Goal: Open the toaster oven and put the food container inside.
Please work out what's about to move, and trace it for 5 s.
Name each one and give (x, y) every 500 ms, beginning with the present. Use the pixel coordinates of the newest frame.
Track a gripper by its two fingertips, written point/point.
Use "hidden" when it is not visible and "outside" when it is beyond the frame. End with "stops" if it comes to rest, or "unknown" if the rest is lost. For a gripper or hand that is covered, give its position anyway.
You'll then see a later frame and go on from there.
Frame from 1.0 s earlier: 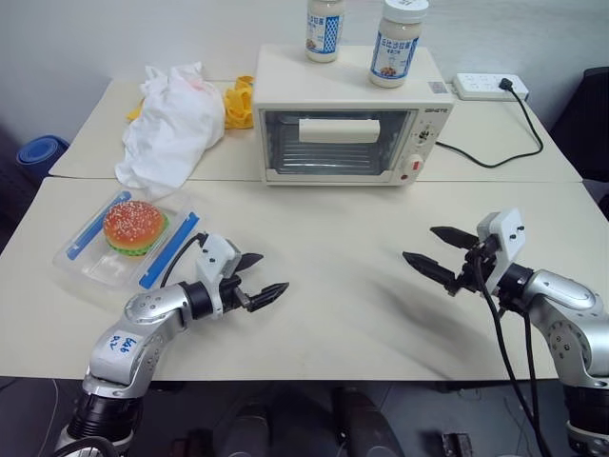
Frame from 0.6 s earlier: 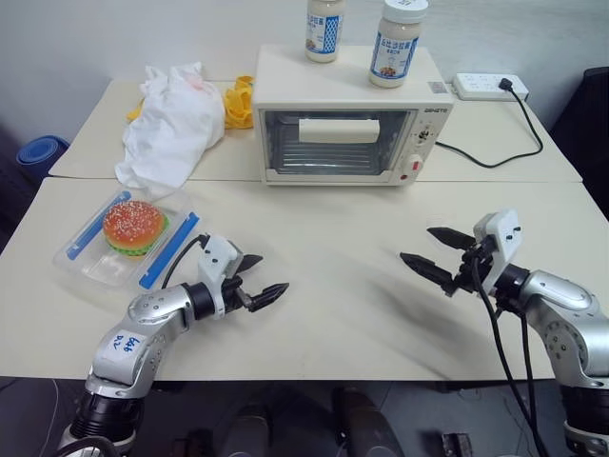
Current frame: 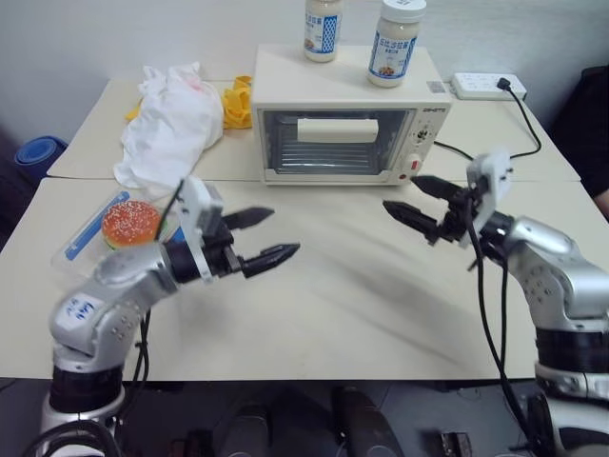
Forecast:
glass toaster oven door with white handle: (333, 143) (331, 147) (329, 150) (327, 164) (326, 187) (328, 195) (330, 213) stops
clear food container with blue clips: (128, 239) (123, 240) (118, 242) (115, 243) (113, 245) (118, 243) (128, 239) (129, 239) (134, 236) (136, 236) (131, 240)
toy hamburger: (133, 228) (128, 229) (123, 231) (119, 232) (117, 233) (122, 230) (132, 228) (133, 227) (139, 225) (142, 225) (138, 229)
left gripper: (275, 210)/(301, 246) (268, 193)/(292, 230) (260, 176)/(284, 214) (262, 150)/(282, 184) (288, 137)/(291, 148) (290, 185)/(292, 188) (302, 225)/(304, 229) (263, 225)/(274, 237) (145, 248)/(179, 253) (66, 280)/(106, 273) (94, 271)/(109, 272)
right gripper: (410, 178)/(383, 202) (390, 168)/(363, 193) (370, 158)/(343, 185) (358, 167)/(331, 193) (358, 196)/(330, 222) (374, 217)/(348, 246) (413, 233)/(390, 272) (407, 202)/(388, 246) (378, 192)/(370, 236) (357, 191)/(355, 237) (350, 200)/(352, 251)

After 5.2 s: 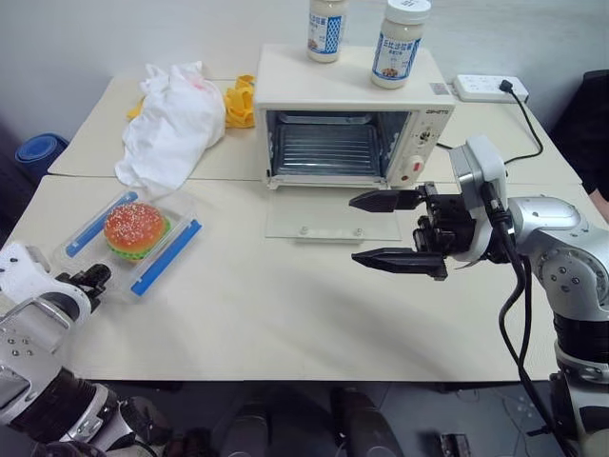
clear food container with blue clips: (129, 242) (144, 231) (233, 201) (312, 184) (328, 192) (328, 198) (329, 192) (331, 171) (329, 146) stops
toy hamburger: (136, 230) (134, 230) (204, 204) (281, 182) (310, 188) (316, 194) (317, 189) (322, 166) (322, 138) (318, 136) (317, 138)
left gripper: (103, 268)/(109, 272) (107, 257)/(112, 264) (183, 213)/(186, 220) (262, 186)/(263, 193) (285, 175)/(285, 181) (270, 177)/(271, 183) (287, 205)/(289, 209) (314, 204)/(316, 208) (296, 166)/(298, 170) (246, 170)/(251, 191) (210, 188)/(217, 234)
right gripper: (348, 203)/(351, 256) (362, 202)/(361, 253) (403, 205)/(392, 250) (436, 207)/(414, 243) (444, 206)/(418, 240) (426, 217)/(409, 241) (383, 225)/(376, 236) (352, 207)/(350, 211) (362, 182)/(360, 186) (382, 213)/(380, 216) (383, 252)/(381, 256)

